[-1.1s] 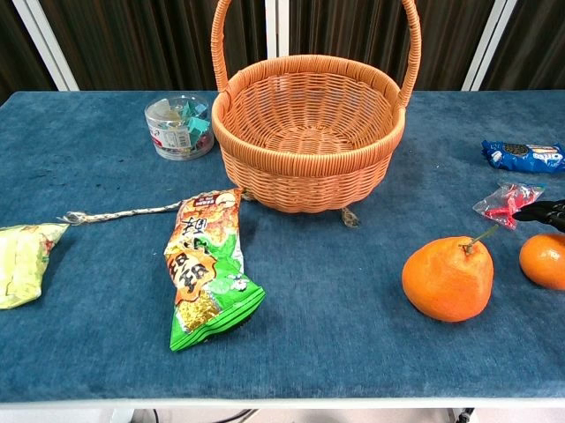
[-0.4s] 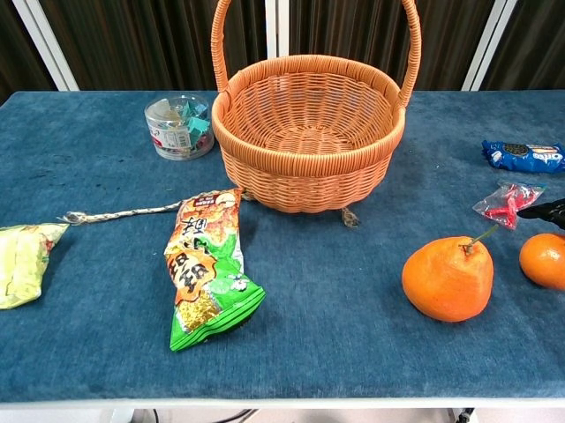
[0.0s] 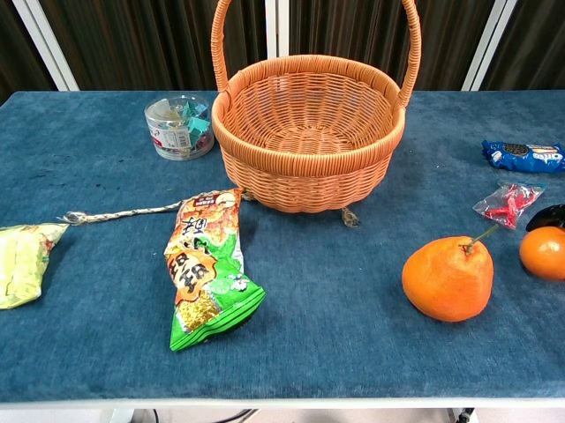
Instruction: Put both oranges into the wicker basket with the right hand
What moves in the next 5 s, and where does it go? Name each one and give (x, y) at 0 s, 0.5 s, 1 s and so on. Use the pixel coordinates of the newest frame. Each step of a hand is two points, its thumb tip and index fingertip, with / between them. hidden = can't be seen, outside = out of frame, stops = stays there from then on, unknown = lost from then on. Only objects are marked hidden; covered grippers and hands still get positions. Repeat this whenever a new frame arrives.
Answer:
small orange: (548, 254) (563, 149) (453, 33) (379, 68) (348, 105) (328, 152) (335, 156) (335, 162) stops
large orange with stem: (448, 278) (448, 278) (448, 278) (448, 278) (448, 278) (448, 278) (448, 278) (448, 278) (448, 278) (445, 258) (411, 159)
right robot hand: (563, 275)/(526, 229) (563, 176)/(547, 124) (458, 63)/(433, 7) (385, 96)/(355, 42) (362, 110)/(329, 44) (355, 118)/(316, 39) (377, 125)/(332, 35) (506, 241)/(433, 143) (493, 310)/(419, 221) (474, 289)/(411, 210) (432, 192)/(387, 122)

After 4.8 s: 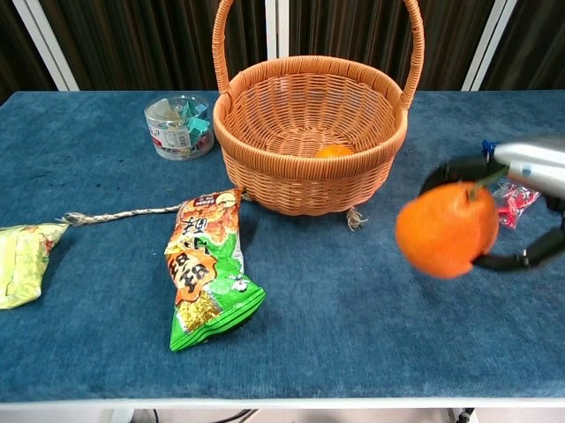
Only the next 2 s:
large orange with stem: (447, 229) (358, 54) (307, 102) (269, 159) (270, 159)
right robot hand: (472, 260)/(418, 196) (373, 89)/(340, 11) (325, 115)/(301, 49) (351, 141)/(316, 61) (482, 177)/(434, 78)

